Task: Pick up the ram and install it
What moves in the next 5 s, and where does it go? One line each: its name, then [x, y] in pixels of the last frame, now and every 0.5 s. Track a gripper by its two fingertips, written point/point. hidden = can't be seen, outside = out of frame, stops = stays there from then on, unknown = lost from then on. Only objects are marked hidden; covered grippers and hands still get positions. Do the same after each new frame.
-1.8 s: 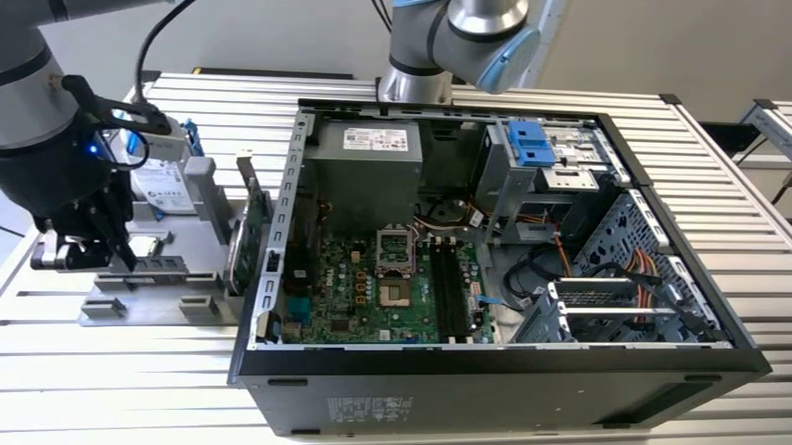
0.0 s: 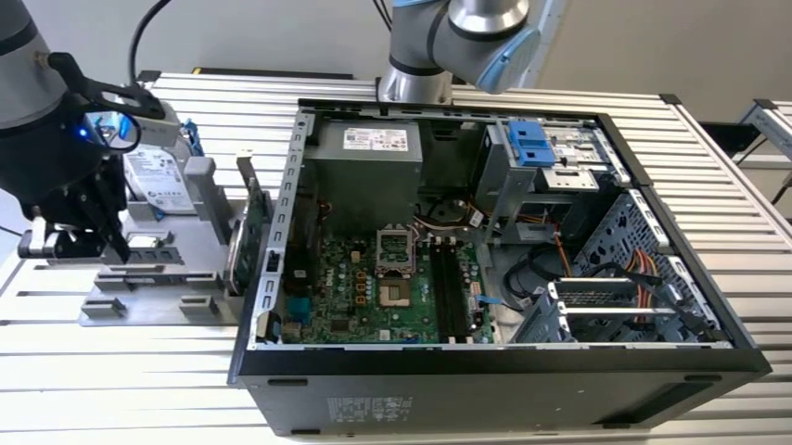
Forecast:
RAM stick: [106, 256] [105, 253] [103, 251] [101, 248] [99, 245] [97, 241] [95, 238] [93, 235] [91, 231] [89, 228] [88, 224]
gripper: [117, 257]/[117, 257] [115, 254]/[115, 254] [113, 252]/[113, 252] [111, 249]/[111, 249] [109, 246]/[109, 246] [107, 242]/[107, 242] [104, 239]/[104, 239] [102, 236]/[102, 236] [101, 233]/[101, 233] [99, 228]/[99, 228] [99, 223]/[99, 223]

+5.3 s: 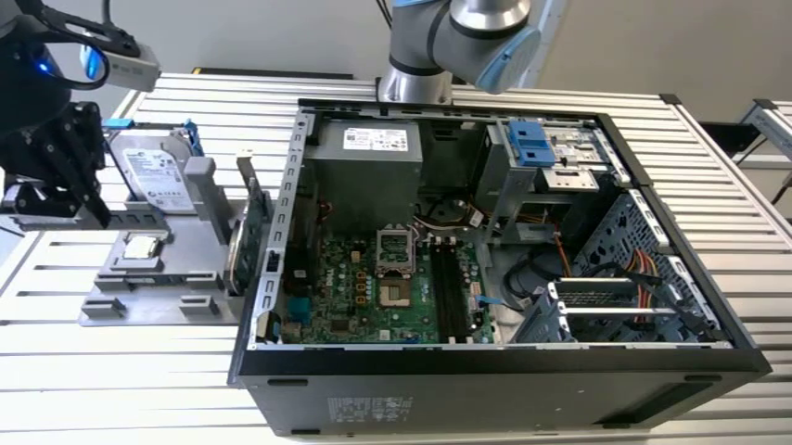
RAM stick: [87, 221] [84, 216] [80, 211] [78, 206] [75, 201] [72, 197] [73, 197] [78, 197] [83, 197] [92, 197] [102, 197]
gripper: [97, 221]/[97, 221] [93, 215]/[93, 215] [89, 209]/[89, 209] [85, 203]/[85, 203] [82, 199]/[82, 199] [81, 198]/[81, 198] [82, 198]/[82, 198] [86, 198]/[86, 198] [93, 198]/[93, 198] [103, 198]/[103, 198] [113, 198]/[113, 198]

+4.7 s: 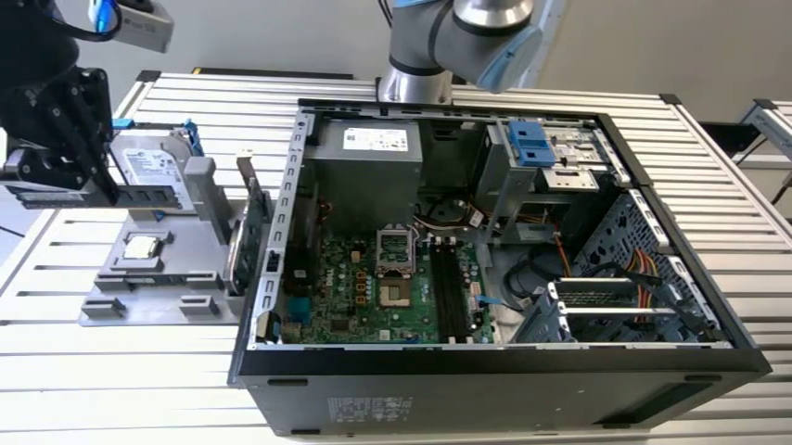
RAM stick: [95, 197] [107, 197] [120, 197] [133, 198] [148, 198] [163, 198] [179, 198] [190, 198] [202, 199] [214, 199] [222, 199]
gripper: [107, 198]/[107, 198] [117, 198]/[117, 198] [131, 198]/[131, 198] [145, 198]/[145, 198] [160, 198]/[160, 198] [174, 199]/[174, 199] [190, 199]/[190, 199] [203, 199]/[203, 199] [212, 199]/[212, 199] [224, 199]/[224, 199] [233, 199]/[233, 199]

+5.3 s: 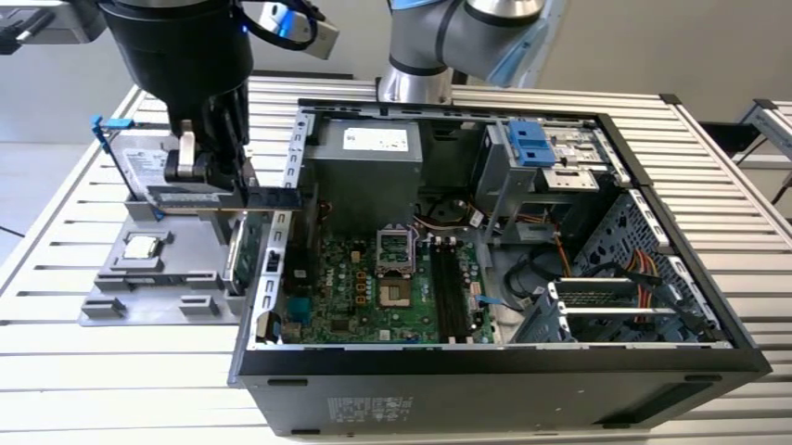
RAM stick: [226, 199] [235, 199] [243, 199] [252, 199] [261, 199] [270, 199] [279, 199] [287, 199] [295, 199] [303, 199] [311, 199]
gripper: [238, 199]/[238, 199] [245, 200]/[245, 200] [254, 200]/[254, 200] [263, 200]/[263, 200] [271, 200]/[271, 200] [280, 200]/[280, 200] [288, 200]/[288, 200] [296, 200]/[296, 200] [305, 200]/[305, 200] [314, 200]/[314, 200] [319, 201]/[319, 201]

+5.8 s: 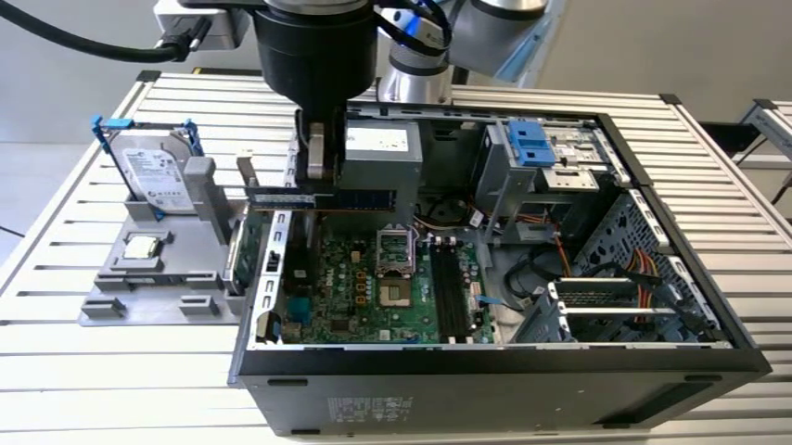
RAM stick: [323, 199] [332, 200] [341, 200] [353, 200] [367, 200] [382, 200] [398, 200] [415, 200] [431, 200] [447, 201] [461, 201]
gripper: [330, 201]/[330, 201] [338, 201]/[338, 201] [349, 201]/[349, 201] [362, 201]/[362, 201] [376, 201]/[376, 201] [392, 202]/[392, 202] [408, 202]/[408, 202] [424, 202]/[424, 202] [439, 202]/[439, 202] [454, 203]/[454, 203] [466, 203]/[466, 203]

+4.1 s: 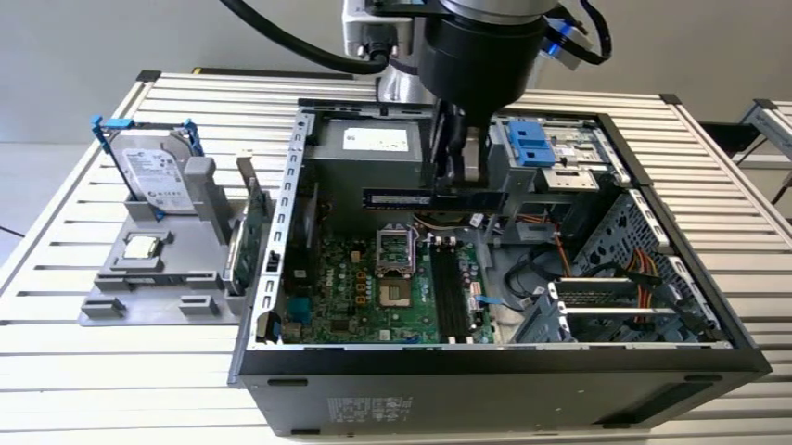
RAM stick: [434, 200] [450, 201] [462, 201] [471, 201] [479, 200] [485, 199] [488, 197] [490, 195] [492, 192] [494, 188] [496, 184]
gripper: [442, 202]/[442, 202] [457, 203]/[457, 203] [468, 203]/[468, 203] [477, 203]/[477, 203] [486, 203]/[486, 203] [491, 202]/[491, 202] [497, 202]/[497, 202] [497, 199]/[497, 199] [497, 193]/[497, 193] [499, 189]/[499, 189] [501, 186]/[501, 186]

